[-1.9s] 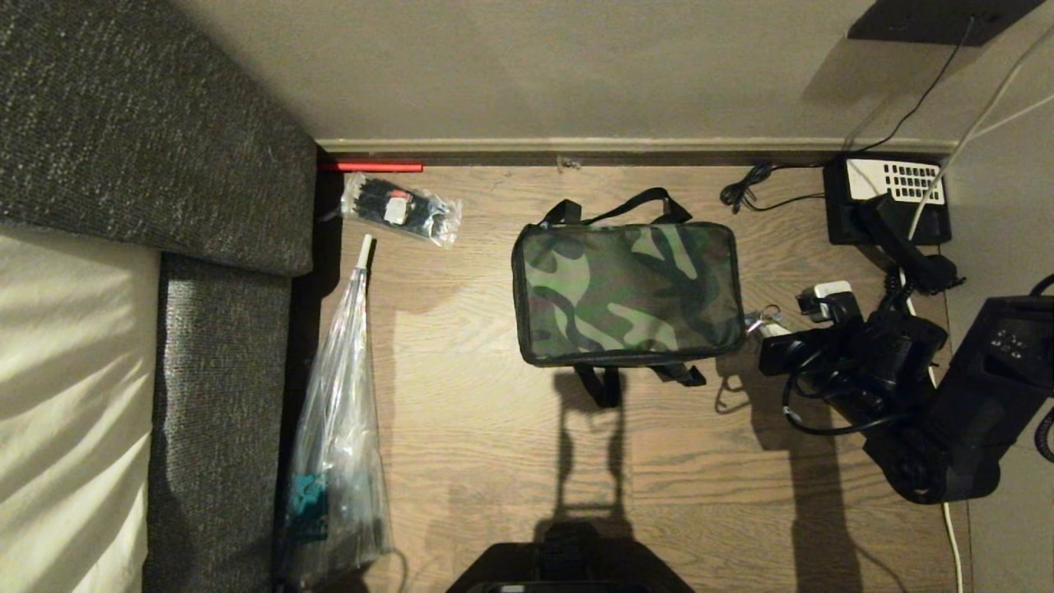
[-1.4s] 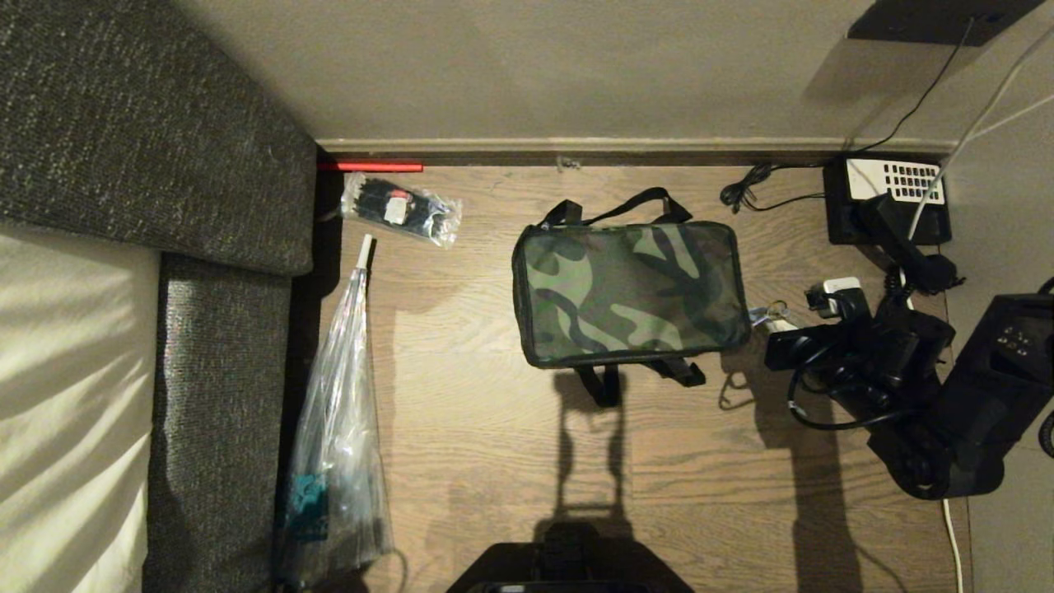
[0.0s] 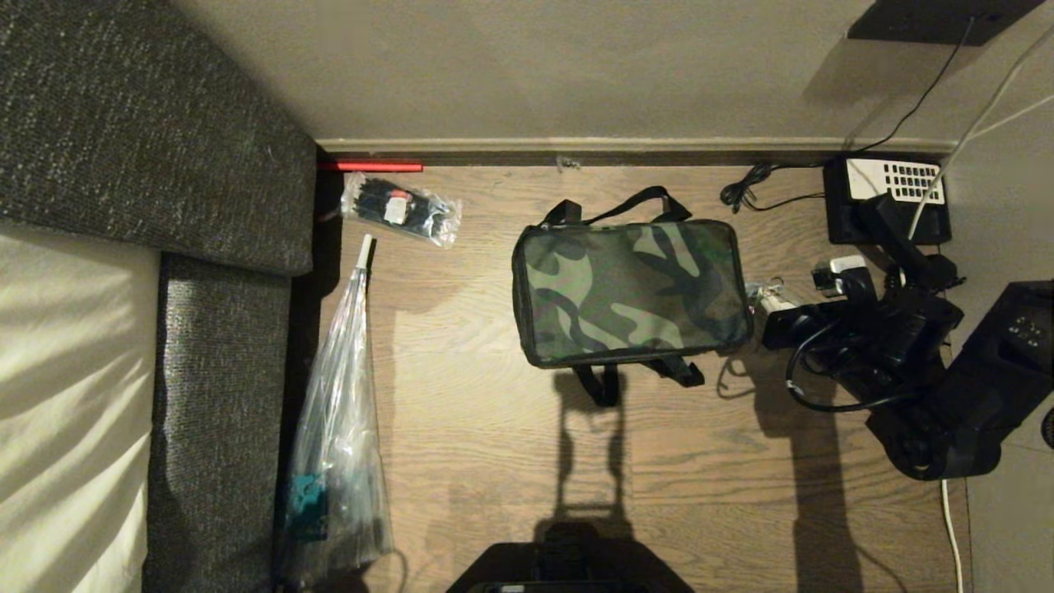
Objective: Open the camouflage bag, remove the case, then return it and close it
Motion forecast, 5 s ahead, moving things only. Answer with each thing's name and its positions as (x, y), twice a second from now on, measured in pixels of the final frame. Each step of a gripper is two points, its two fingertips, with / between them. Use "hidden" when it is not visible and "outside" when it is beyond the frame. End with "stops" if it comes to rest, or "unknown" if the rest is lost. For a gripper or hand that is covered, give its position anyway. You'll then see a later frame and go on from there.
robot's right gripper: (760, 281)/(763, 281) (752, 271)/(755, 271) (740, 265)/(743, 265) (739, 257)/(741, 257) (746, 248)/(749, 248) (746, 245)/(749, 245) (746, 232)/(748, 231) (745, 220)/(748, 220) (742, 211)/(745, 211) (740, 200)/(743, 200) (745, 190)/(748, 190)

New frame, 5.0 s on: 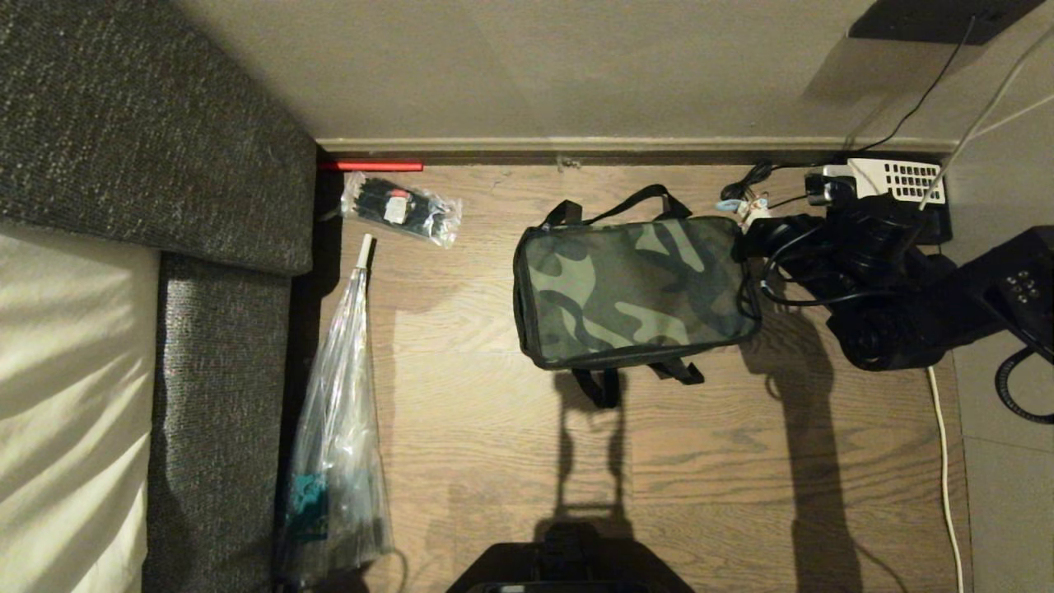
robot's right gripper: (745, 190)/(748, 190) (745, 183)/(748, 183) (735, 208)/(754, 208) (753, 253)/(795, 256) (731, 265)/(765, 291) (712, 260)/(744, 294) (700, 254)/(729, 297) (694, 256)/(719, 306) (674, 264)/(699, 318) (684, 210)/(699, 274) (712, 146)/(716, 222)

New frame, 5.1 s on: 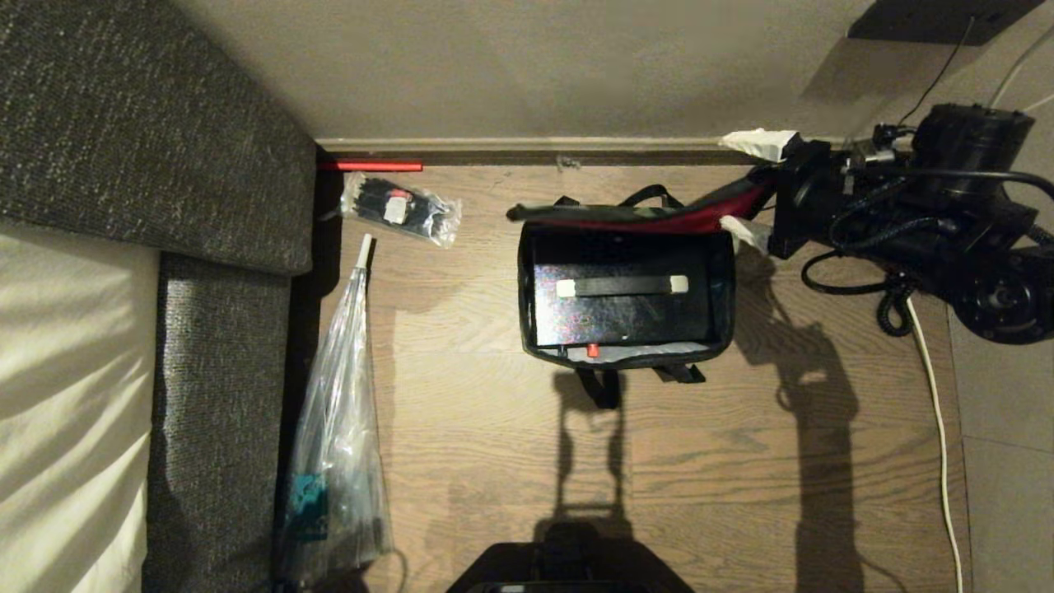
camouflage bag with red lining: (629, 283) (634, 243) (631, 231) stops
robot's right gripper: (722, 125)/(723, 203) (753, 82)/(766, 152) (741, 126)/(764, 189) (700, 200)/(744, 242) (678, 275)/(739, 304) (767, 325)/(818, 344) (966, 460)/(968, 460) outside (1021, 447)/(1023, 445) (967, 417)/(969, 415) (820, 376)/(831, 354)

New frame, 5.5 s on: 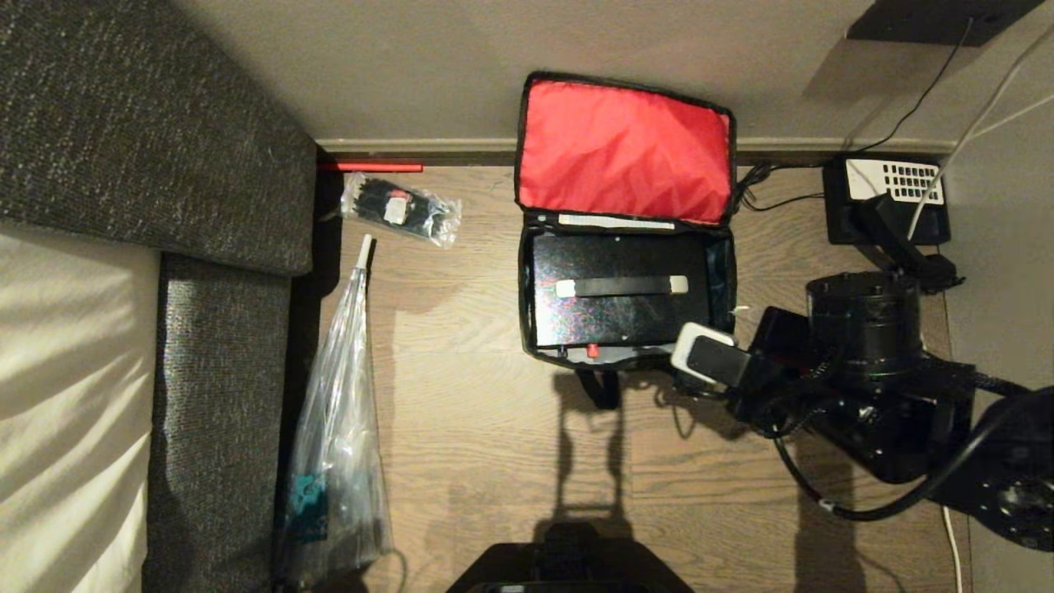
robot's right gripper: (711, 360)/(734, 303) (664, 322)/(693, 257) (647, 324)/(674, 260) (628, 331)/(652, 270) (622, 313)/(645, 252) (617, 310)/(635, 251) (617, 305)/(629, 248) (611, 295)/(621, 239) (611, 279)/(624, 222) (615, 278)/(629, 223) (618, 273)/(624, 248)

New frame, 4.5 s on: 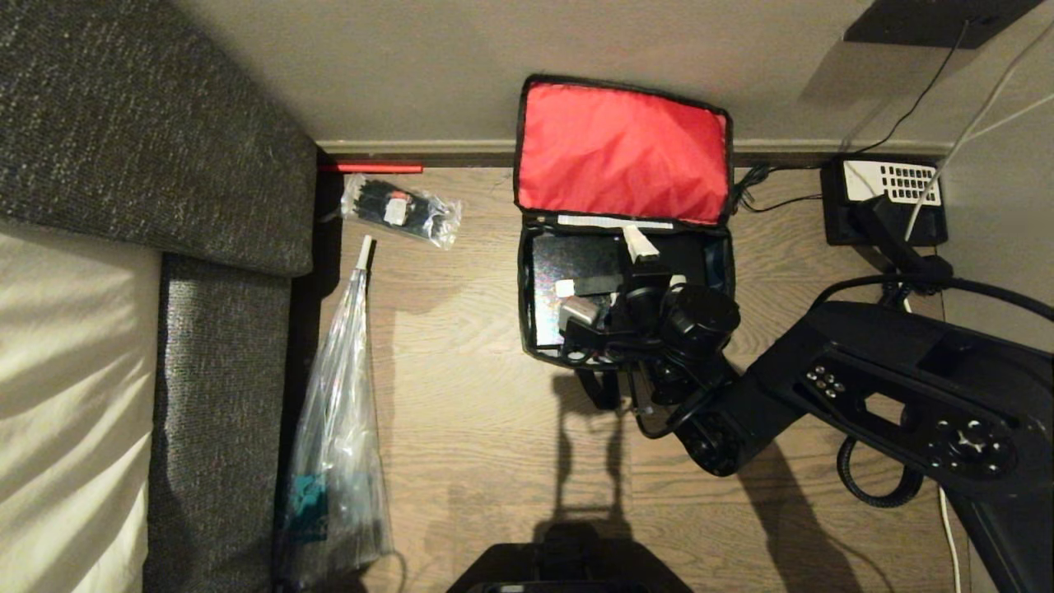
camouflage bag with red lining: (627, 229) (627, 229) (634, 228) (638, 226) (635, 224) (625, 220) (617, 218) (603, 212) (607, 216) stops
black case with strap handle: (622, 290) (622, 290) (631, 285) (635, 281) (633, 277) (627, 270) (620, 267) (603, 252) (604, 264) (608, 273) (608, 273)
robot's right gripper: (615, 278)/(629, 223) (619, 272)/(624, 250) (622, 260)/(624, 254) (630, 243)/(632, 236) (625, 237)/(627, 230) (617, 228)/(620, 220) (610, 227)/(613, 219) (611, 206)/(614, 200) (629, 192)/(630, 190) (627, 231)/(628, 229) (616, 271)/(626, 235)

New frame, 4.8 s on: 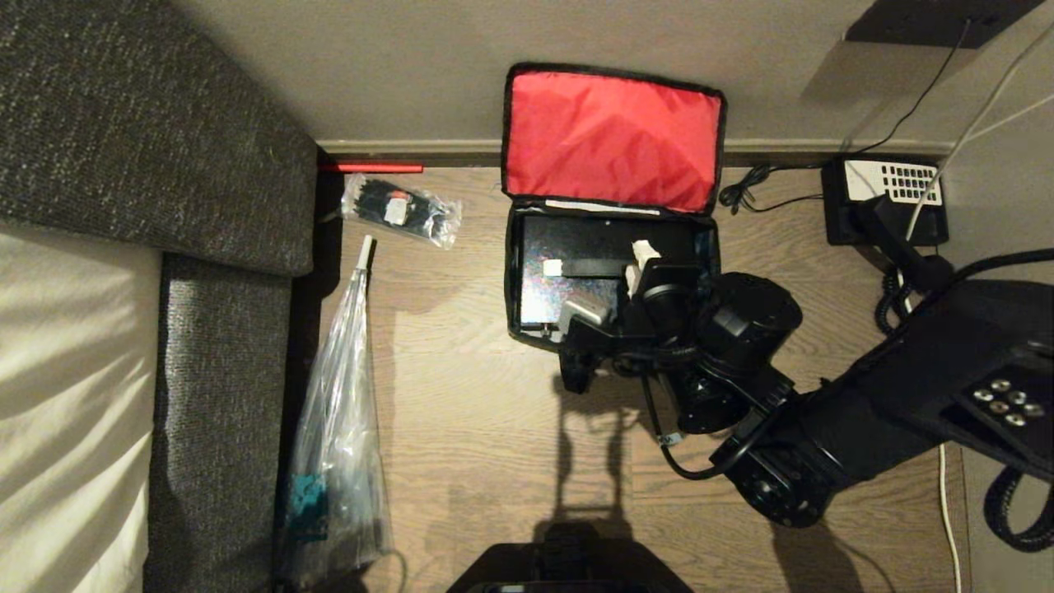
robot's right gripper: (625, 257)/(632, 237) (607, 286)/(619, 239) (609, 293)/(619, 239) (608, 283)/(615, 244) (612, 283)/(619, 242) (613, 274)/(618, 247) (615, 264)/(616, 261) (612, 280)/(619, 243) (615, 270)/(617, 259) (614, 269)/(615, 266) (609, 294)/(618, 257)

